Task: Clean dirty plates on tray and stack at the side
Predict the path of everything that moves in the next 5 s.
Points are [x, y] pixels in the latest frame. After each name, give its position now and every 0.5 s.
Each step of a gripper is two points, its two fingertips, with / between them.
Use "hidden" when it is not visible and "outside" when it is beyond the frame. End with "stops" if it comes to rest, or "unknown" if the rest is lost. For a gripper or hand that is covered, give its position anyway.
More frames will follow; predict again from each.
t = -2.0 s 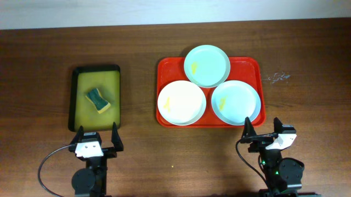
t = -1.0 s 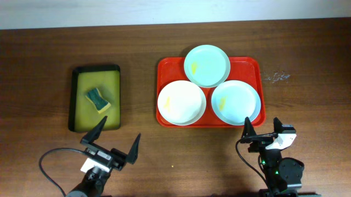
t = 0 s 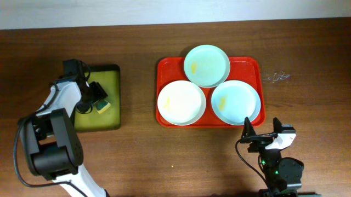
green and yellow sponge: [98, 101] [99, 103] [100, 100] [97, 99] [130, 101] [163, 103] [177, 103] [177, 103] [177, 103] [177, 105] [170, 103]
robot's left gripper: [89, 105]/[103, 94] [98, 101]/[98, 101] [99, 94]/[99, 94] [95, 95]/[95, 95] [180, 94]/[180, 94] [179, 98]/[179, 98] [179, 99]/[179, 99] [179, 99]/[179, 99] [179, 99]/[179, 99] [178, 100]/[184, 100] [171, 102]/[171, 102]
robot's right gripper: [247, 118]/[273, 118] [247, 118]/[273, 118] [247, 118]/[273, 118] [247, 118]/[273, 118] [247, 118]/[273, 118] [251, 124]/[271, 109] [226, 76]/[239, 75] [203, 100]/[210, 101] [203, 101]/[206, 101] stops

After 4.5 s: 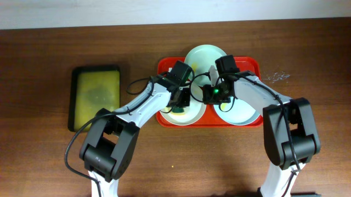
green and yellow sponge: [177, 105] [170, 103] [175, 100] [175, 97] [166, 103] [180, 112] [179, 99] [177, 103] [172, 102] [144, 93] [107, 89]
white plate: [182, 103] [183, 103] [182, 103] [182, 102] [182, 102] [183, 103] [183, 103] [183, 103] [183, 103] [190, 95] [197, 76]
robot's left gripper: [178, 100]/[184, 100] [171, 102]/[171, 102] [177, 96]/[177, 96] [179, 92]/[179, 92] [161, 101]/[161, 101] [177, 108]/[177, 108] [180, 93]/[180, 93] [163, 91]/[163, 91] [166, 102]/[166, 102] [151, 83]/[151, 83] [94, 84]/[94, 84]
robot's right gripper: [204, 100]/[205, 100] [205, 100]/[205, 100] [205, 100]/[205, 100] [205, 100]/[205, 100] [205, 101]/[205, 101] [205, 101]/[205, 101] [205, 101]/[205, 101] [205, 101]/[205, 101] [205, 101]/[206, 101] [211, 94]/[211, 94] [196, 59]/[196, 58]

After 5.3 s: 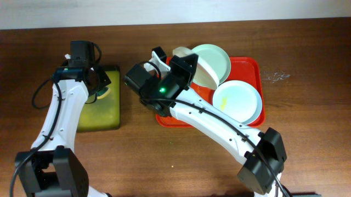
green and yellow sponge: [101, 91] [102, 90] [103, 90] [103, 90] [103, 89] [103, 89] [103, 89] [103, 89] [102, 93] [101, 97] [110, 95]
white plate: [196, 68] [204, 76] [263, 60] [291, 64] [286, 72] stops
pale green plate: [207, 65] [207, 65] [207, 65] [207, 65] [207, 65] [207, 65] [196, 72] [185, 90] [183, 91] stops
robot's left gripper: [96, 84]/[96, 84] [97, 84]/[97, 84] [98, 84]/[98, 84] [98, 84]/[98, 84] [98, 83]/[98, 83] [98, 83]/[98, 83] [98, 82]/[98, 82] [98, 82]/[98, 82] [101, 85]/[101, 85] [96, 92]/[96, 92] [96, 92]/[96, 92]
robot's right gripper: [196, 56]/[196, 56] [208, 63]/[209, 63] [287, 63]/[287, 63] [313, 74]/[313, 74] [316, 42]/[339, 56] [219, 55]/[237, 56] [217, 73]/[217, 73] [199, 84]/[207, 83] [202, 89]/[202, 89] stops

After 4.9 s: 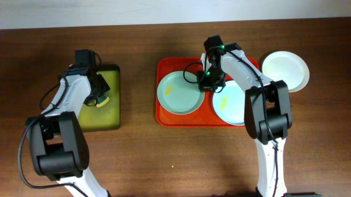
green and yellow sponge: [100, 98] [135, 88] [138, 89] [138, 90] [147, 92] [159, 94] [172, 96] [168, 98] [172, 105] [175, 96] [172, 95]
robot's left gripper: [96, 92]/[96, 92] [130, 81]/[130, 81] [137, 83]/[137, 83] [137, 84]/[137, 84] [137, 83]/[137, 83] [166, 81]/[166, 81] [176, 88]/[176, 88] [162, 90]/[162, 90] [163, 100]/[163, 100] [172, 91]/[172, 91] [180, 90]/[180, 90]
robot's right gripper: [201, 91]/[202, 91] [201, 90]/[201, 90] [193, 95]/[207, 98] [188, 96]/[202, 101] [201, 95]/[201, 95] [199, 101]/[211, 100] [204, 99]/[204, 99] stops

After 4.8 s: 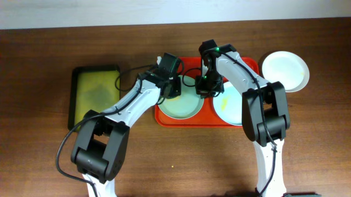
green and yellow sponge: [172, 91] [172, 103] [126, 92] [97, 87] [94, 91] stops
pale green plate: [180, 97] [180, 97] [190, 75] [195, 63] [206, 63] [239, 63] [272, 63] [291, 64] [288, 68] [286, 71] [286, 71]
robot's left gripper: [171, 86]/[171, 86] [170, 98]/[170, 98] [153, 80]/[153, 80] [87, 83]/[87, 83] [89, 86]/[89, 86] stops
robot's right gripper: [202, 97]/[203, 97] [202, 97]/[203, 97] [208, 88]/[208, 88] [200, 50]/[200, 50] [212, 55]/[212, 55] [211, 57]/[211, 57] [310, 66]/[310, 67] [301, 68]/[322, 83] [251, 75]/[278, 80] [250, 105]/[277, 112] [256, 108]/[268, 115]

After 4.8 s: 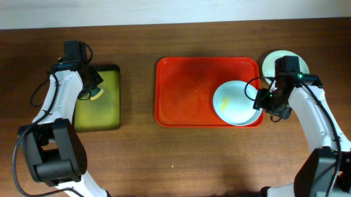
green and yellow sponge: [94, 91] [97, 89] [100, 87] [130, 87] [160, 89] [176, 94] [181, 101] [185, 103] [194, 108] [191, 98] [188, 95]
light blue plate: [237, 103] [232, 99] [226, 94] [209, 95] [201, 97] [198, 99] [197, 101] stops
robot's left gripper: [89, 85]/[89, 85] [89, 85]/[89, 85] [94, 82]/[94, 82] [134, 78]/[134, 78] [153, 79]/[153, 79] [190, 87]/[190, 87] [183, 95]/[183, 95] [193, 96]/[193, 96] [188, 99]/[188, 99] [188, 104]/[188, 104] [183, 96]/[183, 96]
robot's right gripper: [257, 107]/[273, 113] [255, 108]/[264, 114] [249, 107]/[250, 108] [224, 91]/[237, 95] [225, 99]/[225, 99] [217, 100]/[217, 100] stops

